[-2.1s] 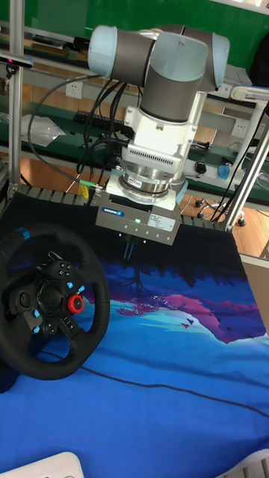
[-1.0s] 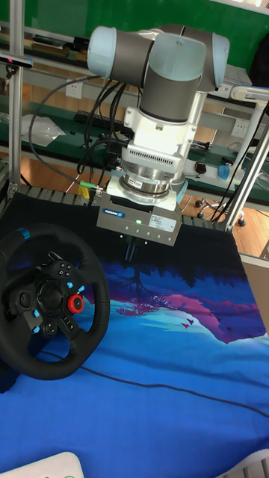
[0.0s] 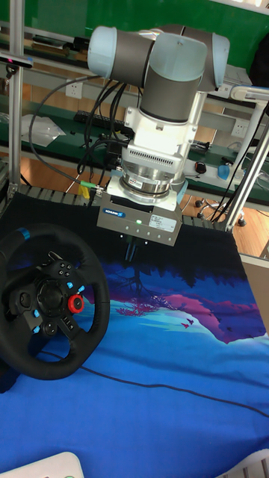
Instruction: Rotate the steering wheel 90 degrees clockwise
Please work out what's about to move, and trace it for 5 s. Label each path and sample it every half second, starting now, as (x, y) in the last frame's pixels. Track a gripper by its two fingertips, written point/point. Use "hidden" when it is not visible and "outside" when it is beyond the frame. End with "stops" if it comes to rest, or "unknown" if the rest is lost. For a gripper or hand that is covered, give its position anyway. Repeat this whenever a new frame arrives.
robot gripper: (126, 260)/(130, 261) (126, 260)/(130, 261) (126, 260)/(130, 261) (126, 260)/(130, 261) (126, 260)/(130, 261) (126, 260)/(130, 261) (126, 259)/(130, 260) (120, 256)/(124, 257) (111, 253)/(115, 254) (91, 250)/(95, 251) (75, 252)/(79, 254)

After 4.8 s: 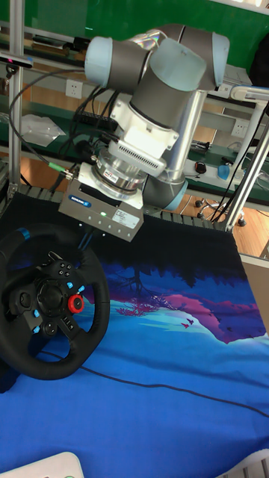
black steering wheel: (48, 302) (48, 302) (48, 302) (48, 302) (48, 302) (49, 301) (49, 300) (52, 297) stops
robot gripper: (79, 248)/(83, 250) (72, 257)/(76, 259) (76, 266)/(80, 268) (83, 267)/(87, 268) (85, 265)/(89, 267) (83, 263)/(87, 264) (82, 260)/(86, 261) (83, 253)/(87, 255) (86, 244)/(91, 246) (81, 230)/(85, 232) (75, 226)/(79, 227)

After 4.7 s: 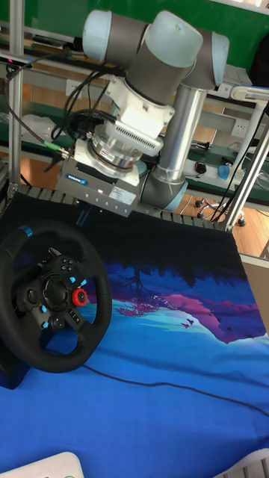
robot gripper: (76, 224)/(80, 226) (74, 227)/(78, 228) (71, 230)/(75, 231) (73, 236)/(77, 237) (79, 244)/(83, 245) (80, 242)/(84, 243) (72, 234)/(76, 236) (64, 227)/(68, 229) (64, 228)/(68, 230) (74, 238)/(79, 239) (73, 235)/(77, 237)

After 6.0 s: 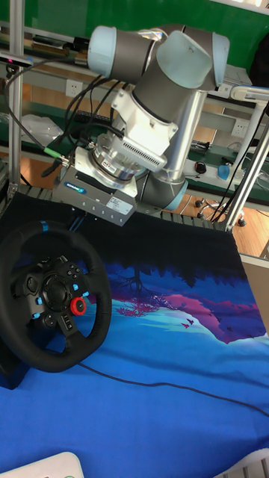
robot gripper: (69, 230)/(74, 231) (74, 235)/(78, 236) (80, 241)/(84, 242) (77, 236)/(81, 238) (73, 229)/(77, 231) (68, 221)/(72, 223) (67, 224)/(70, 226) (66, 228)/(70, 230) (69, 233)/(73, 235) (74, 237)/(78, 239) (79, 242)/(83, 244)

